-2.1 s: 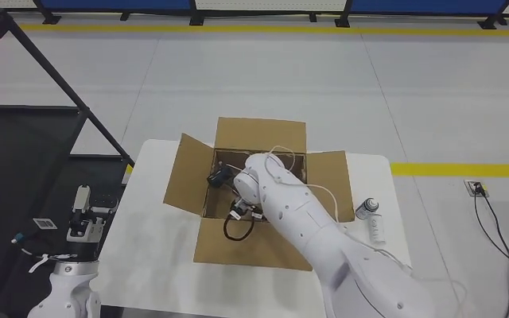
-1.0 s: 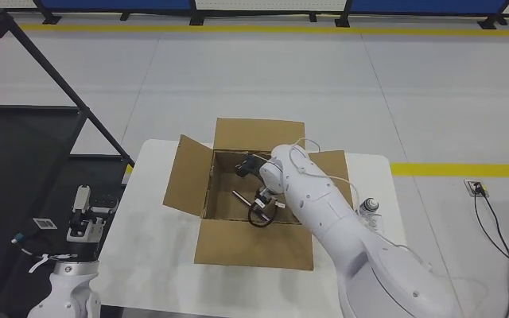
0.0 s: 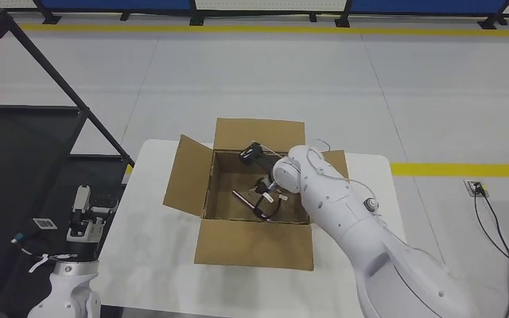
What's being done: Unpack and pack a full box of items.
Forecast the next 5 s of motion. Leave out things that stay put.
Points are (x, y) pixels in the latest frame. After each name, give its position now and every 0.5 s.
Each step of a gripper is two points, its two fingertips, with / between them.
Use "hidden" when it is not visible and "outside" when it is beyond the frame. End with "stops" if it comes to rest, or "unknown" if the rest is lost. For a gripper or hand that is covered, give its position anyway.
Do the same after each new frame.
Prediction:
open cardboard box: (254, 191) (254, 191) (254, 191) (256, 192) (255, 196) (252, 200) (252, 202) stops
metal rod with black band: (257, 211) (257, 211) (257, 211) (258, 211) (257, 214) hidden hidden (253, 220) (253, 220) (253, 220) hidden
robot's right gripper: (248, 195)/(277, 170) (263, 220)/(298, 189) (267, 216)/(304, 187) (266, 223)/(295, 188) (254, 225)/(284, 190) (232, 229)/(259, 191) (216, 227)/(247, 193) (225, 225)/(254, 191) (233, 227)/(263, 196) (236, 229)/(266, 198) (240, 232)/(260, 210)

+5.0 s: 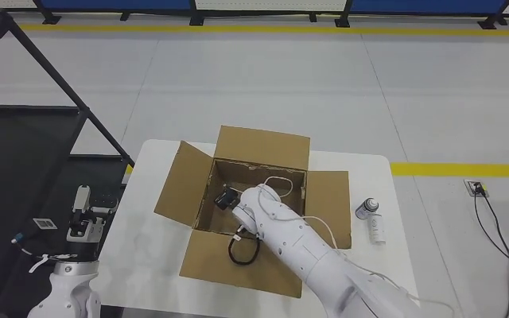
metal rod with black band: hidden hidden hidden (254, 214) (251, 211) (279, 211) (329, 212) (379, 214) (369, 239) (362, 250) (355, 253)
robot's right gripper: (240, 232)/(260, 210) (245, 232)/(258, 219) (253, 227)/(255, 225) (252, 216)/(253, 215) (247, 211)/(248, 210) (256, 210)/(257, 209) (287, 195)/(289, 194) (371, 216)/(373, 216) (366, 240)/(367, 240) (359, 250)/(360, 249) (354, 250)/(356, 250)

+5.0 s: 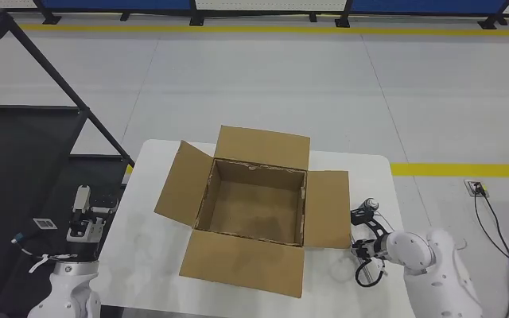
robot's right gripper: (354, 250)/(356, 250) (347, 252)/(358, 248) (347, 252)/(358, 248) (361, 231)/(382, 224) (377, 218)/(387, 215) (351, 209)/(356, 211) (338, 201)/(341, 204) (330, 199)/(330, 199) (326, 195)/(328, 197) (346, 201)/(354, 202) (365, 252)/(383, 234)

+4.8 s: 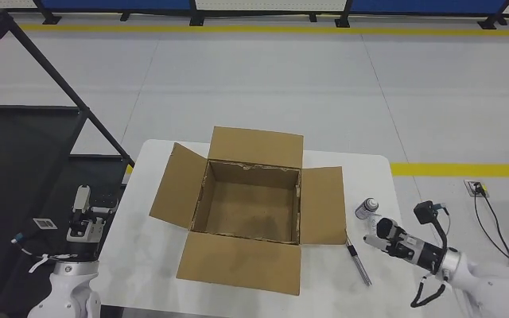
metal rod with black band: (352, 251) (352, 251) (352, 251) (352, 251) (352, 251) (352, 251) (352, 251) (352, 251) (352, 251) (352, 251) (366, 244)
robot's left gripper: (107, 196)/(82, 187) (107, 196)/(82, 187) (107, 196)/(82, 187) (107, 199)/(84, 191) (108, 203)/(83, 195) (107, 206)/(82, 198) (109, 207)/(87, 198) stops
robot's right gripper: (364, 239)/(379, 223) (365, 252)/(383, 233) (365, 252)/(383, 233) (354, 264)/(385, 237) (346, 273)/(382, 243) (337, 267)/(373, 243) (343, 254)/(365, 244) (341, 255)/(363, 244) (342, 253)/(358, 245) (343, 253)/(353, 248) (358, 241)/(359, 241)

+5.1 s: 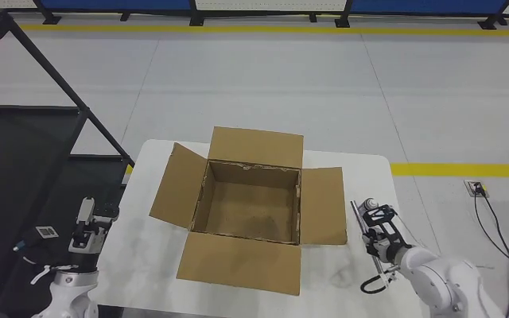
metal rod with black band: (370, 242) (338, 217) (305, 192) (286, 193) (267, 194) (252, 200) (252, 207) (254, 212) stops
robot's left gripper: (109, 205)/(87, 199) (93, 207)/(64, 203) (76, 212)/(41, 211) (72, 216)/(36, 214) (99, 211)/(73, 208) (105, 214)/(81, 213) (108, 217)/(85, 216) (109, 216)/(87, 215) (108, 212)/(87, 210) stops
robot's right gripper: (365, 236)/(365, 236) (376, 207)/(377, 207) (302, 189)/(303, 188) (259, 186)/(260, 185) (259, 189)/(260, 188) (247, 199)/(248, 198) (251, 210)/(251, 209) (247, 218)/(257, 207) (240, 215)/(252, 199) (226, 205)/(239, 185) (222, 199)/(245, 170)

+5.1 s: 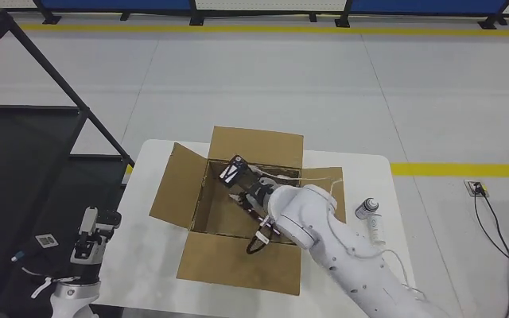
white plastic bottle: (376, 227) hidden (376, 227) (376, 227) (376, 227) (352, 214) (313, 191) (273, 169) (247, 192) (248, 196) (246, 196)
robot's left gripper: (110, 211)/(90, 210) (120, 216)/(103, 216) (127, 218)/(114, 217) (129, 217)/(117, 216) (128, 216)/(117, 215) (127, 216)/(115, 215) (123, 216)/(109, 216) (107, 221)/(86, 221) (105, 223)/(83, 224) (105, 224)/(84, 225) (108, 223)/(89, 223)
robot's right gripper: (230, 199)/(256, 169) (317, 197)/(363, 185) (358, 218)/(408, 219) (360, 231)/(400, 233) (365, 232)/(388, 234) (375, 229)/(385, 231) (384, 198)/(397, 198) (277, 181)/(285, 172) (249, 203)/(254, 194) (253, 210)/(259, 202) (249, 214)/(261, 199)

